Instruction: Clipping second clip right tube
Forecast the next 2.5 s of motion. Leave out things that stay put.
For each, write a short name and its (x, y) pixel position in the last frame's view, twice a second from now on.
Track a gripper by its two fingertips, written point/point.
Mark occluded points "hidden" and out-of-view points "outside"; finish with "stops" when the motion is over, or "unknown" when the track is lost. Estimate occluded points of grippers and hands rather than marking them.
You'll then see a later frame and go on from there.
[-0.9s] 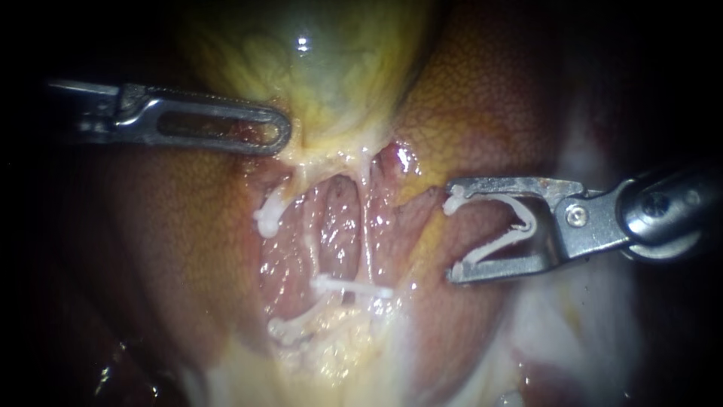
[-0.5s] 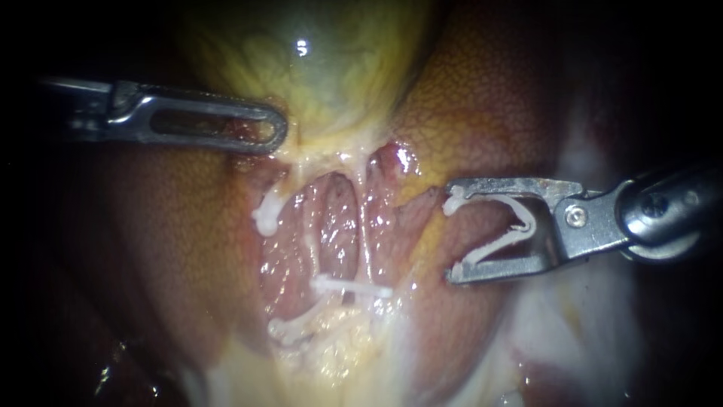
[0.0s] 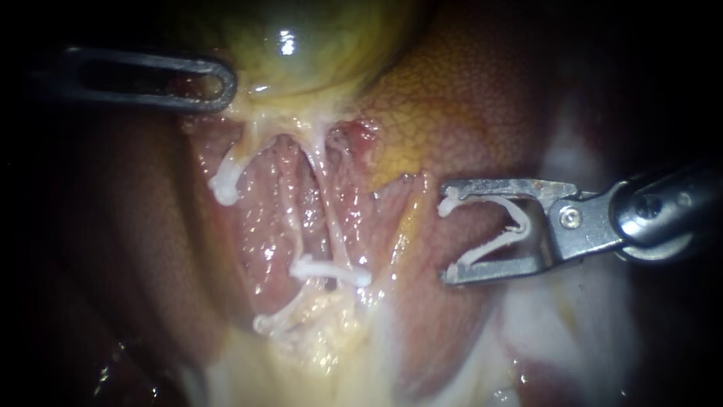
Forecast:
white surgical clip: (487, 232) (438, 238) (390, 244) (343, 250) (330, 272) (324, 270)
right gripper: (442, 189)/(443, 277) (396, 201)/(394, 282) (350, 213)/(346, 287) (307, 225)/(297, 289) (284, 250)/(289, 308) (276, 262)/(277, 297)

